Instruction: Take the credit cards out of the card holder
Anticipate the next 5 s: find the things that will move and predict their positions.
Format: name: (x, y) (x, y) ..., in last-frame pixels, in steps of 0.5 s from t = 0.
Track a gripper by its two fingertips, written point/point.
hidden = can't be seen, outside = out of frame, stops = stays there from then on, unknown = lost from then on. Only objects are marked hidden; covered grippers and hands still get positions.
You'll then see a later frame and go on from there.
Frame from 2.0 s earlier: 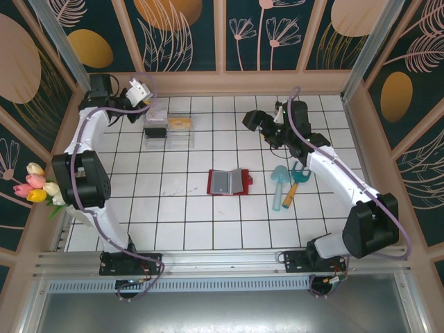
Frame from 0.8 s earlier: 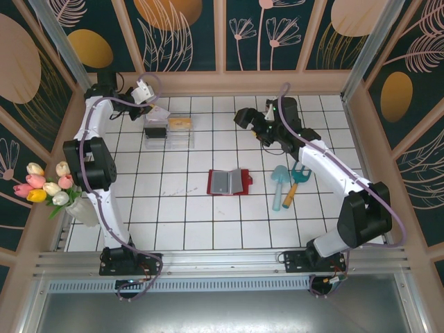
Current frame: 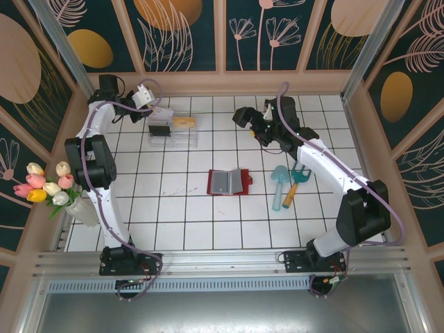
robot's left gripper: (153, 106)/(154, 108) (151, 105)/(155, 111) (143, 89)/(153, 100) (131, 98)/(152, 105) (143, 117)/(162, 114) (147, 129)/(165, 123) (173, 158)/(190, 150) (191, 165)/(202, 158) (207, 168)/(210, 166) (221, 180)/(221, 180) (221, 182)/(221, 182)
robot's right gripper: (234, 118)/(251, 130) (234, 118)/(250, 130) (227, 127)/(245, 136) (210, 169)/(228, 171) (213, 181)/(235, 181) (217, 181)/(235, 181) (218, 181)/(232, 181) (225, 181)/(235, 182) (228, 180)/(236, 182) (229, 179)/(236, 181) (236, 178)/(243, 179)

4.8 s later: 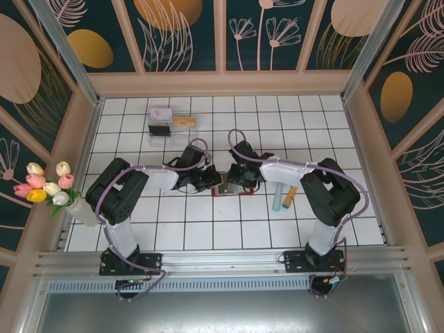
robot's left gripper: (222, 182)/(222, 182) (221, 182)/(221, 182) (220, 181)/(221, 181) (220, 182)/(221, 181) (209, 173)/(226, 168) (209, 171)/(225, 166) (213, 180)/(220, 177) (213, 181)/(217, 180) stops
robot's right gripper: (231, 179)/(239, 180) (243, 176)/(252, 177) (238, 158)/(246, 161) (235, 173)/(238, 174) (232, 174)/(235, 175) (230, 176)/(234, 177) (230, 180)/(233, 180) stops

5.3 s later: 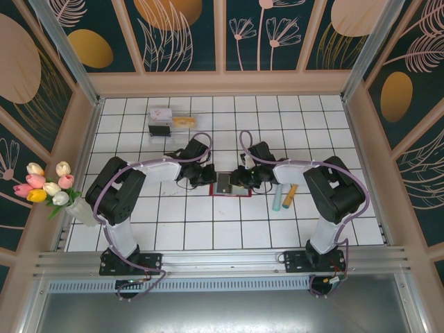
black card: (224, 183) (223, 183) (226, 183) (229, 183) (230, 182) (230, 182) (230, 182) (235, 175) (235, 163) (235, 151) (233, 141)
robot's left gripper: (214, 181)/(215, 180) (214, 180)/(215, 180) (214, 180)/(215, 180) (213, 178)/(215, 178) (223, 174)/(223, 174) (223, 183)/(223, 183) (222, 183)/(223, 182) (219, 180)/(225, 178) (217, 151)/(230, 145) (228, 146)/(232, 144) (233, 139)/(233, 139)
robot's right gripper: (230, 182)/(234, 183) (229, 182)/(232, 183) (232, 182)/(234, 182) (235, 181)/(237, 182) (235, 181)/(237, 182) (234, 181)/(237, 182) (234, 181)/(235, 182) (242, 177)/(242, 178) (244, 158)/(244, 158) (241, 146)/(241, 146) (241, 143)/(242, 144)

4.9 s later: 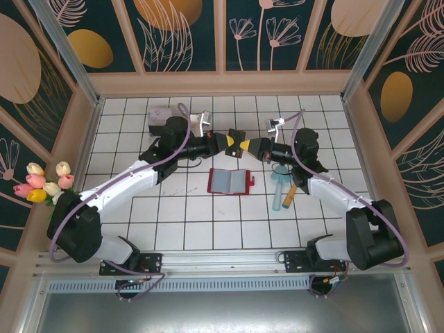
black card: (235, 144) (222, 132) (191, 123) (164, 132) (158, 132) (158, 131) stops
robot's left gripper: (232, 141)/(232, 141) (221, 130)/(222, 130) (193, 120)/(194, 120) (175, 125)/(175, 126) (162, 129)/(162, 130) (162, 126)/(162, 127) (161, 126)/(161, 126) (163, 127)/(163, 127) (160, 126)/(160, 126) (160, 125)/(160, 126) (160, 122)/(160, 124)
robot's right gripper: (242, 144)/(242, 144) (243, 140)/(253, 144) (251, 142)/(266, 150) (245, 138)/(261, 147) (242, 137)/(258, 146) (239, 139)/(254, 149) (237, 139)/(253, 150) (236, 139)/(251, 149) (235, 140)/(251, 151) stops

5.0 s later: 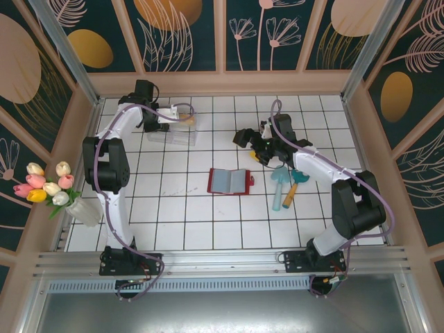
clear plastic organizer: (172, 127) (172, 126) (175, 124) (182, 129) (187, 133) stops
black card: (157, 128) (157, 128) (156, 128) (164, 132) (173, 137) stops
robot's left gripper: (159, 122)/(160, 124) (159, 123)/(159, 125) (162, 125)/(162, 125) (171, 131)/(171, 132) (176, 137)/(176, 137) (175, 135)/(175, 135) (173, 128)/(174, 132) (177, 125)/(177, 129) (165, 116)/(174, 120) (151, 127)/(163, 125) (133, 134)/(157, 125)
robot's right gripper: (234, 142)/(250, 152) (234, 142)/(249, 152) (234, 142)/(249, 152) (234, 142)/(249, 152) (234, 142)/(249, 152) (234, 142)/(249, 152) (234, 142)/(249, 152) (233, 143)/(250, 153) (213, 165)/(234, 167) (212, 181)/(233, 180) (215, 182)/(232, 182)

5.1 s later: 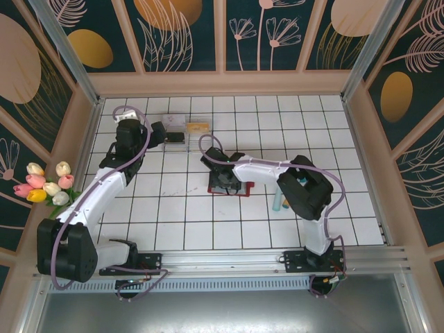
robot's left gripper: (133, 133)/(157, 125) (155, 140)/(174, 132) (172, 163)/(188, 155) (173, 166)/(188, 158) (179, 169)/(189, 163) (194, 173)/(200, 170) (210, 184)/(213, 183) (219, 184)/(220, 183) (218, 184)/(220, 183) (219, 184)/(220, 183) (213, 176)/(218, 174)
robot's right gripper: (217, 182)/(233, 182) (223, 178)/(237, 179) (225, 179)/(244, 181) (223, 181)/(244, 182) (228, 181)/(241, 182) (230, 183)/(239, 184) (227, 182)/(233, 183) (227, 182)/(233, 183) (231, 179)/(242, 180) (249, 175)/(260, 177) (235, 167)/(245, 169)

